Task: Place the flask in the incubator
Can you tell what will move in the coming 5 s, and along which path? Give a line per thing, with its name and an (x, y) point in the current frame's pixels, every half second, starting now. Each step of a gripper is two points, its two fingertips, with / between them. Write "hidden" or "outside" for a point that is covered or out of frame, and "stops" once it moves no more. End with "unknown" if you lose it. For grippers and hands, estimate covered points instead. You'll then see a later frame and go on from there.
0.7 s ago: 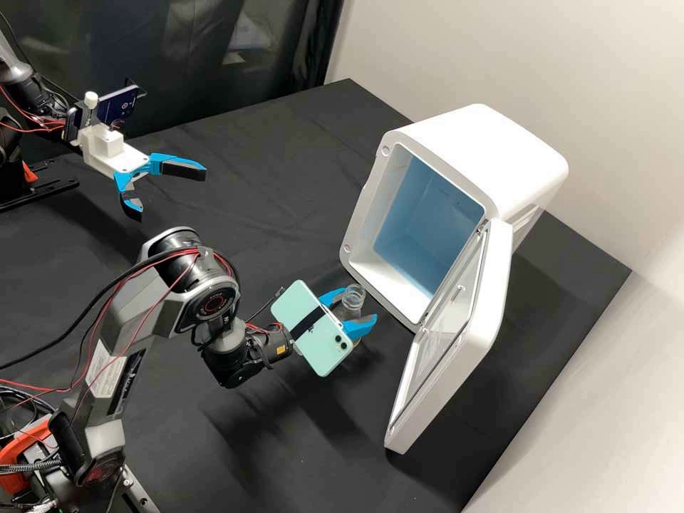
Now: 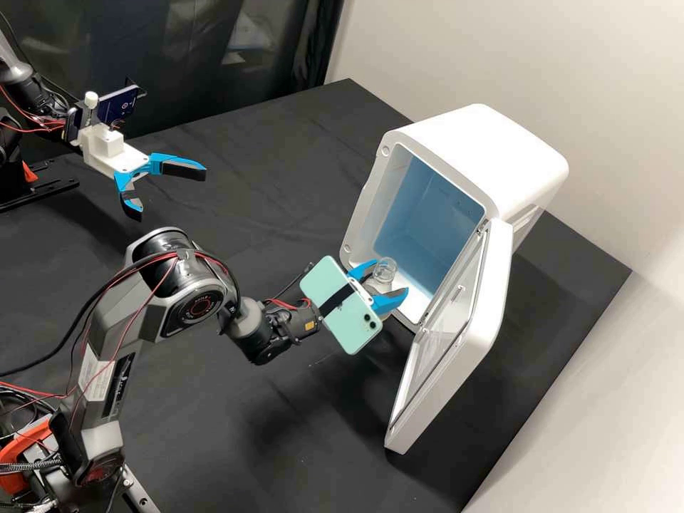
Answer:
clear glass flask: (377, 293) (396, 276) (416, 260) (416, 263) (415, 262) (413, 258) (409, 259) (408, 263) (408, 265) stops
right gripper: (381, 262)/(408, 291) (400, 248)/(426, 276) (420, 233)/(444, 261) (421, 236)/(445, 263) (420, 234)/(444, 261) (417, 228)/(442, 256) (413, 230)/(438, 257) (408, 229)/(438, 266) (406, 233)/(439, 275) (404, 238)/(439, 284) (402, 242)/(439, 293)

